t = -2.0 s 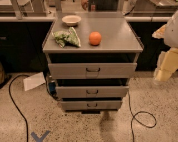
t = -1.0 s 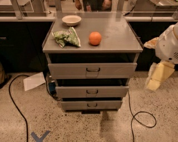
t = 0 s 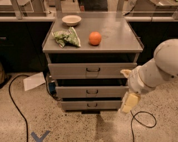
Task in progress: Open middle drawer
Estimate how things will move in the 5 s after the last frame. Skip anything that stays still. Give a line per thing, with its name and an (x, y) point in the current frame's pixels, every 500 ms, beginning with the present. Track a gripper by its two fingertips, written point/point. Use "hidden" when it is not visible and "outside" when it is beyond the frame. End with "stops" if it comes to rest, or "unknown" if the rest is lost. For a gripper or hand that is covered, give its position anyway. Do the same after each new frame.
robot gripper: (121, 72)/(122, 113) (116, 79)/(116, 118) (112, 82)/(111, 120) (106, 84)/(105, 119) (102, 85)/(99, 116) (99, 85)/(97, 115) (97, 85)/(95, 113) (95, 84)/(94, 109) (97, 84)/(95, 107) (98, 87)/(96, 112) (99, 89)/(96, 113)

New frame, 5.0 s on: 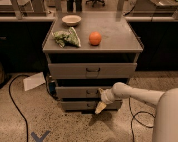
gray drawer with black handle: (92, 89) (92, 89) (92, 89) (92, 90) (92, 90) (92, 91) (92, 92) (92, 92) (92, 94) stops
robot gripper: (99, 89)/(96, 113) (97, 85)/(95, 110) (96, 84)/(94, 108) (96, 84)/(94, 108) (96, 85)/(94, 109) (96, 86)/(95, 109) (97, 87)/(95, 111) (96, 89)/(96, 112) (98, 93)/(98, 117) (99, 96)/(98, 121) (99, 96)/(98, 122)

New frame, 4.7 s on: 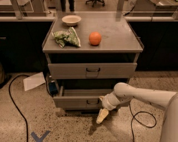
gray drawer with black handle: (92, 95) (92, 95) (92, 95) (92, 95) (92, 95) (92, 96) (92, 97) (92, 98) (93, 101) (93, 103) (93, 103)
robot gripper: (99, 97)/(98, 123) (99, 96)/(98, 121) (98, 94)/(97, 120) (97, 93)/(97, 119) (97, 93)/(97, 117) (98, 94)/(98, 119) (99, 96)/(98, 120) (99, 98)/(99, 122) (98, 103)/(99, 128) (98, 106)/(99, 133) (98, 108)/(100, 136)

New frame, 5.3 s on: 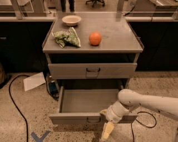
gray drawer with black handle: (93, 105) (93, 105) (93, 105) (93, 105) (93, 106) (93, 107) (93, 107) (93, 109) (93, 111) (93, 112) (93, 115)
robot gripper: (100, 112)/(103, 140) (100, 111)/(103, 138) (99, 106)/(102, 134) (98, 110)/(102, 137) (98, 112)/(102, 141) (99, 114)/(103, 141) (98, 115)/(103, 141) (98, 119)/(105, 141) (98, 121)/(106, 141) (99, 123)/(108, 141) (99, 130)/(109, 141)

